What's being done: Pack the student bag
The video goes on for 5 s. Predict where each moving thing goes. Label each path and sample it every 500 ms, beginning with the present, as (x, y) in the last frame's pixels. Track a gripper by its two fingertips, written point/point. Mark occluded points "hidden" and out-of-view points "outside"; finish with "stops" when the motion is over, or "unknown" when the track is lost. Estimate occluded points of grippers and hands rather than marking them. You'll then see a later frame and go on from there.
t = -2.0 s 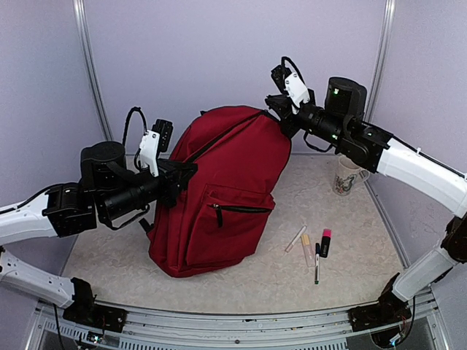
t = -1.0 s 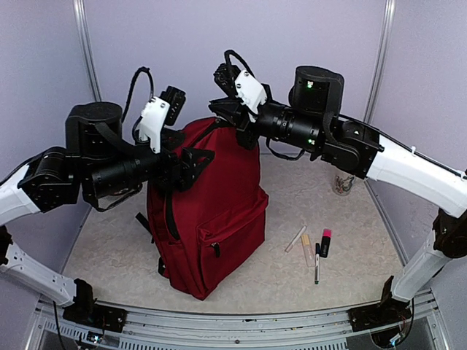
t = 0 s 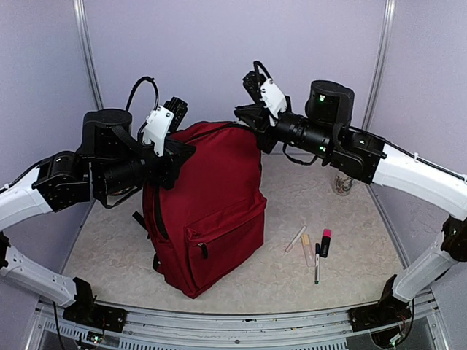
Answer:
red backpack: (206, 206) (206, 208) (206, 209) (205, 211) (199, 210) (196, 211) (195, 211) (191, 210) (183, 208) stops
robot's left gripper: (192, 148)/(193, 149) (186, 159)/(190, 162) (212, 123)/(242, 159) (217, 133)/(236, 154) (218, 152)/(219, 153) (209, 151)/(210, 152) (206, 151)/(207, 152) (198, 143)/(198, 144) (193, 141)/(194, 141) (197, 142)/(198, 143) (198, 143)/(199, 144)
robot's right gripper: (238, 111)/(238, 111) (271, 129)/(271, 129) (261, 122)/(261, 122) (250, 123)/(250, 123) (268, 148)/(268, 148) (269, 183)/(269, 183) (271, 189)/(271, 189) (276, 189)/(284, 184) (239, 243)/(243, 218) (210, 254)/(207, 228) (203, 240)/(200, 212)

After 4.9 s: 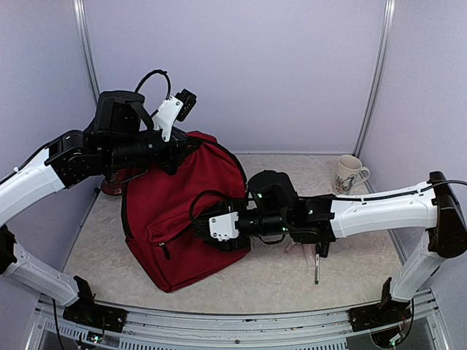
red backpack: (183, 209) (180, 209) (179, 208) (179, 208) (182, 209) (190, 213) (199, 215) stops
robot's left gripper: (198, 143)/(199, 144) (192, 141)/(193, 141) (191, 139)/(192, 139) (193, 139)/(194, 139) (200, 143)/(201, 143) (207, 155)/(208, 156) (206, 156)/(206, 157) (208, 148)/(209, 149) (210, 149)/(211, 150) stops
robot's right gripper: (204, 242)/(202, 214) (190, 243)/(193, 223) (172, 262)/(180, 246) (162, 251)/(168, 241) (172, 242)/(172, 242) (231, 216)/(231, 216) (268, 196)/(268, 196) (248, 250)/(248, 229) (220, 259)/(217, 231) (217, 239)/(213, 212) (235, 220)/(235, 180)

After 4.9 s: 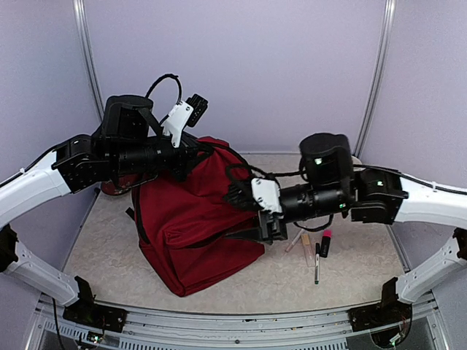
black highlighter with pink cap: (325, 243) (325, 243) (325, 243) (326, 242) (316, 211) (243, 222) (226, 229) (220, 234) hidden hidden hidden
robot's right gripper: (225, 237)/(222, 199) (312, 191)/(331, 188) (323, 236)/(334, 236) (323, 236)/(327, 236) (311, 203)/(317, 202) (234, 217)/(236, 210) (209, 252)/(208, 242) (208, 236)/(206, 226) (217, 242)/(214, 231) (220, 242)/(216, 219) (265, 167)/(274, 159)

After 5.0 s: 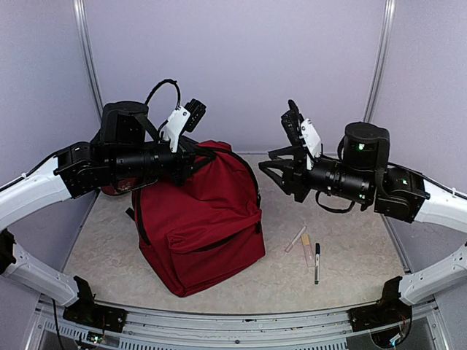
white marker with dark blue cap: (317, 263) (317, 263) (317, 263) (317, 256) (309, 223) (244, 203) (220, 237) (220, 242) (224, 237) hidden hidden
robot's right gripper: (260, 166)/(269, 156) (313, 237)/(322, 235) (316, 259)/(321, 258) (318, 260)/(319, 260) (307, 220)/(308, 220) (233, 215)/(233, 213) (218, 244)/(217, 243) (222, 240)/(221, 238) (234, 237)/(234, 236) (232, 236)/(229, 214) (266, 170)/(278, 160)

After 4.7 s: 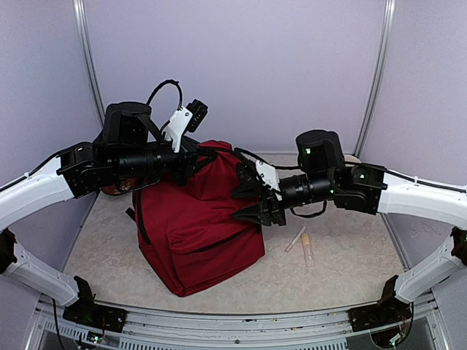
pale highlighter with yellow-orange cap: (308, 250) (308, 250) (308, 251) (310, 248) (277, 234) (210, 237) (211, 231) (212, 224) (219, 225) (226, 230) (225, 229)
robot's right gripper: (231, 216)/(231, 194) (283, 202)/(305, 194) (298, 256)/(315, 250) (308, 252)/(314, 250) (280, 205)/(284, 202) (212, 244)/(211, 236) (206, 236)/(204, 228) (214, 229)/(213, 221) (216, 216)/(216, 208) (231, 230)/(230, 223) (233, 230)/(232, 223)

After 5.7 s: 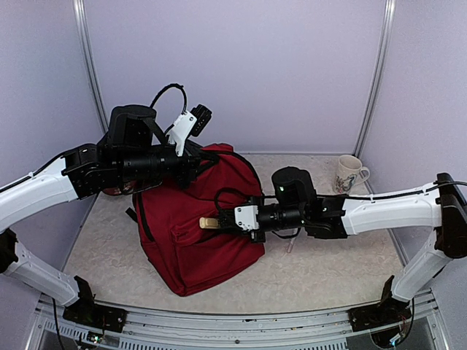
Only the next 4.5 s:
pale highlighter with yellow-orange cap: (217, 225) (220, 222) (223, 209) (226, 219) (229, 231) (234, 217) (232, 208) (229, 217) (231, 226) (230, 224)
robot's left gripper: (217, 159)/(218, 160) (217, 159)/(218, 160) (218, 160)/(219, 161) (219, 163)/(220, 163) (220, 163)/(220, 164) (220, 162)/(221, 163) (222, 165)/(223, 165) (224, 170)/(224, 171) stops
robot's right gripper: (219, 228)/(218, 220) (219, 231)/(219, 223) (218, 212)/(220, 203) (226, 220)/(228, 212) (228, 235)/(228, 228) (231, 216)/(233, 208) (229, 207)/(232, 200) (228, 220)/(229, 213) (237, 234)/(236, 226) (239, 231)/(238, 217)

